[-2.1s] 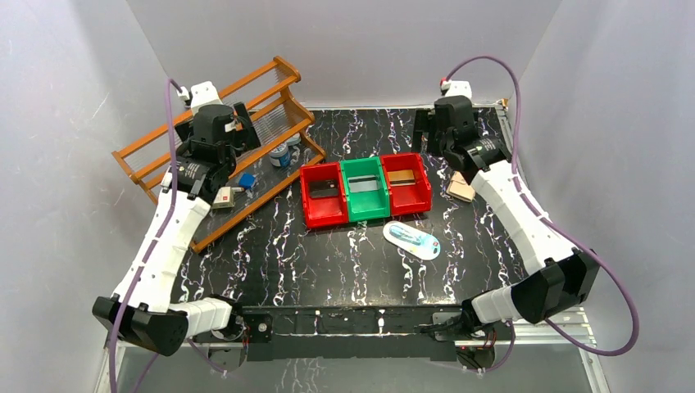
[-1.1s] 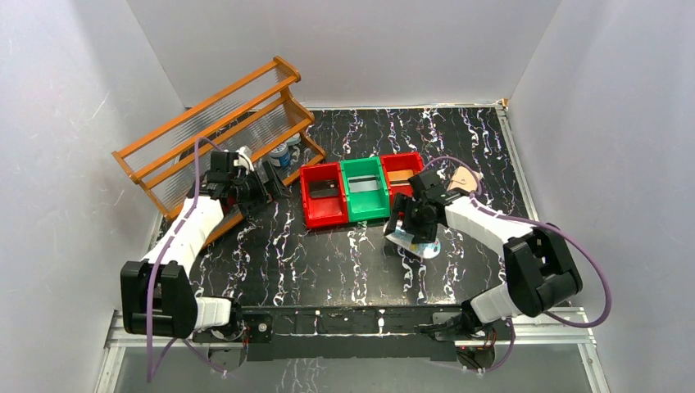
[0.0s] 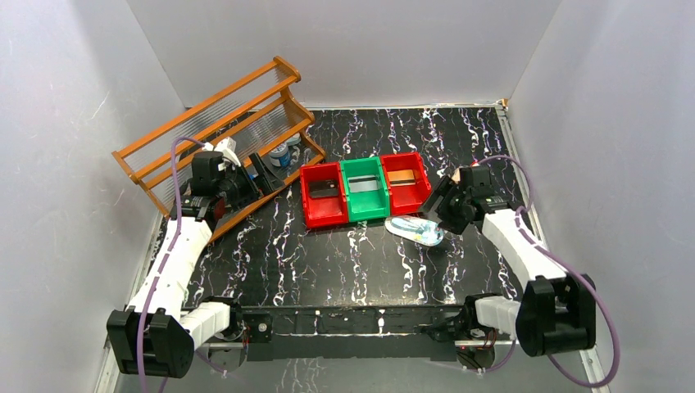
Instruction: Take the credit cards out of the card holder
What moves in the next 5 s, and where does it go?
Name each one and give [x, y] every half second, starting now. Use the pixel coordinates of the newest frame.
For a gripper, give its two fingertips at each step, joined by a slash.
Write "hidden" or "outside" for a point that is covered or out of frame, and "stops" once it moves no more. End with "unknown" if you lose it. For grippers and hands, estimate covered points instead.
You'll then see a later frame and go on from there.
blue and white blister pack: [414, 230] [414, 230] [414, 230] [414, 230] [415, 231] [431, 235] [462, 244] [484, 251] stops
robot's left gripper: [258, 195]/[283, 182] [258, 196]/[283, 183] [258, 198]/[283, 185] [258, 200]/[283, 186] [256, 201]/[282, 188] [255, 202]/[281, 189] [256, 198]/[282, 186] [279, 157]/[303, 151] [281, 148]/[307, 147] [279, 171]/[305, 170] [274, 195]/[301, 193]
robot's right gripper: [420, 209]/[439, 224] [400, 220]/[424, 229] [402, 220]/[429, 226] [431, 223]/[457, 233] [391, 220]/[419, 226] [430, 228]/[458, 238] [452, 199]/[479, 215] [430, 198]/[455, 213] [421, 204]/[445, 218] [403, 198]/[427, 208] [383, 207]/[410, 211]

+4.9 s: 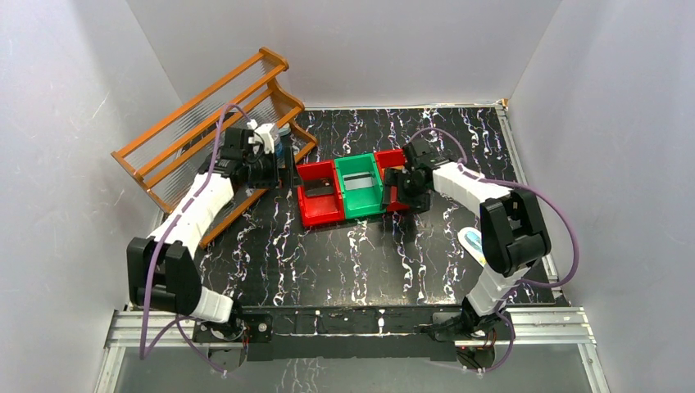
tan card holder: [463, 186] [463, 186] [463, 186] [462, 185] [454, 183] [451, 186] [416, 214] [376, 245] [357, 261] stops
robot's left gripper: [275, 183]/[302, 182] [279, 211]/[306, 207] [286, 217]/[311, 215] [271, 209]/[297, 210] [274, 194]/[303, 194] [279, 215]/[306, 212] [287, 222]/[312, 218] [296, 232]/[319, 230] [328, 244]/[346, 246] [349, 258]/[363, 263] [345, 257]/[355, 262]
robot's right gripper: [382, 208]/[408, 213] [427, 173]/[456, 182] [464, 178]/[488, 193] [459, 184]/[472, 193] [465, 183]/[465, 183] [459, 191]/[459, 191] [414, 243]/[414, 243] [370, 263]/[371, 263] [367, 255]/[375, 259] stops

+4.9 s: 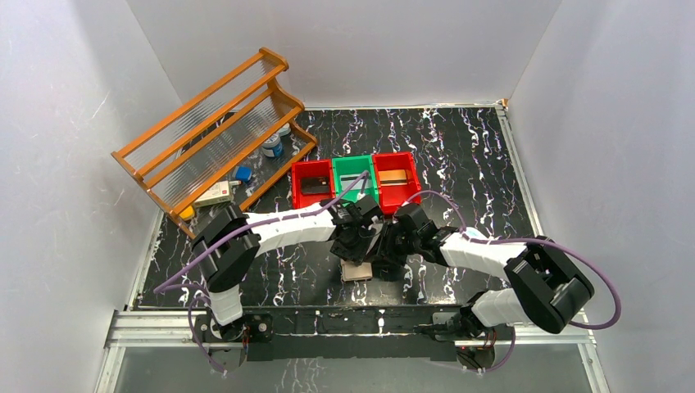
robot's left gripper: [345, 257]/[356, 262] [345, 258]/[352, 261] [341, 256]/[350, 259] [332, 252]/[348, 257] [333, 251]/[347, 254] [332, 253]/[344, 255] [332, 256]/[338, 257] [333, 257]/[335, 257] [334, 244]/[335, 244] [340, 248]/[341, 249] [350, 241]/[351, 242]
robot's right gripper: [365, 259]/[372, 263] [363, 262]/[368, 266] [365, 263]/[367, 265] [365, 264]/[367, 265] [365, 264]/[368, 265] [365, 263]/[368, 265] [366, 263]/[368, 265] [365, 263]/[368, 265] [362, 251]/[372, 256] [370, 244]/[387, 252] [380, 231]/[401, 243]

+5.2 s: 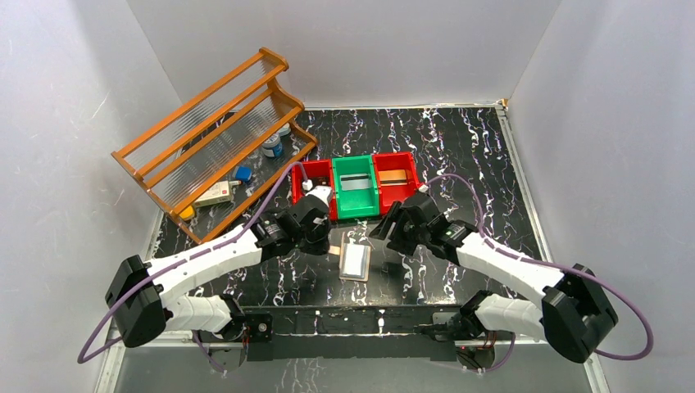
tan card holder: [354, 262] [342, 260] [340, 262] stops
robot's left gripper: [326, 245]/[327, 245] [305, 255]/[306, 255] [303, 263]/[304, 263] [303, 264]/[304, 264] [304, 264]/[305, 264] [306, 265]/[307, 265] [306, 266]/[308, 266] [307, 266]/[308, 266] [305, 268]/[306, 268] [297, 264]/[308, 263] [326, 248]/[329, 248]
robot's right gripper: [371, 234]/[387, 244] [358, 246]/[370, 253] [351, 252]/[363, 258] [350, 246]/[362, 253] [349, 251]/[360, 257] [347, 252]/[359, 257] [341, 253]/[350, 258] [324, 254]/[333, 259] [316, 258]/[326, 264] [324, 263]/[327, 265] [324, 263]/[327, 265]

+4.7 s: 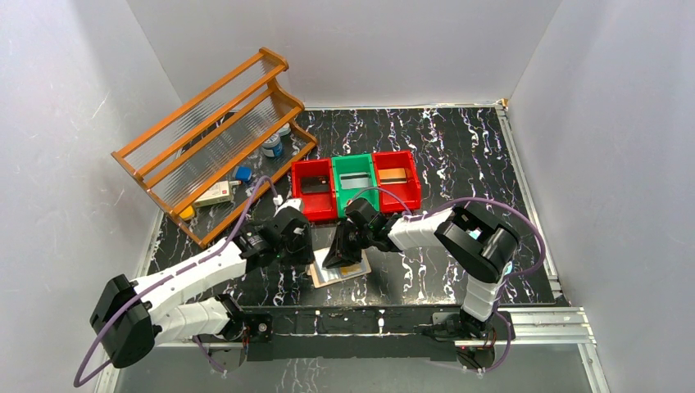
robot's left gripper: [301, 258]/[313, 257] [328, 253]/[329, 252] [321, 267]/[321, 267] [322, 265]/[323, 265] [325, 264]/[329, 264] [333, 261]/[338, 260] [329, 268]/[335, 267] [332, 268]/[336, 267] [336, 268]/[338, 267] stops
robot's right gripper: [324, 264]/[327, 265] [324, 264]/[327, 265] [324, 263]/[327, 264] [337, 238]/[347, 242] [345, 250]/[356, 255] [343, 255]/[352, 259] [343, 256]/[351, 260] [342, 260]/[350, 264] stops

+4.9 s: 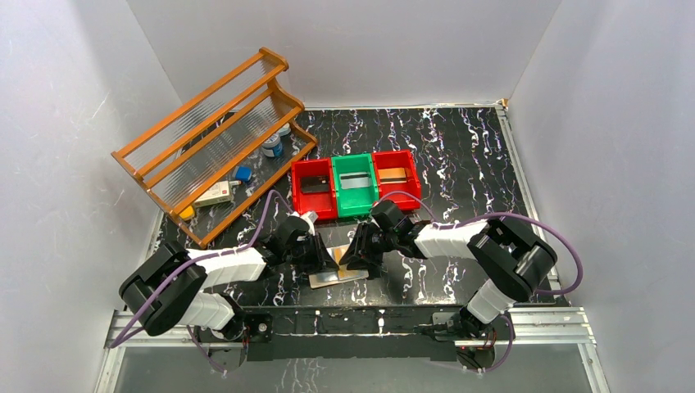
robot's right gripper: [341, 263]/[348, 267] [349, 254]/[358, 258] [353, 257]/[362, 260] [356, 259]/[360, 261] [355, 261]/[358, 262] [353, 263]/[355, 265] [352, 264]/[354, 265] [352, 264]/[355, 266] [353, 264]/[355, 265] [355, 261]/[359, 263] [347, 260]/[352, 262]

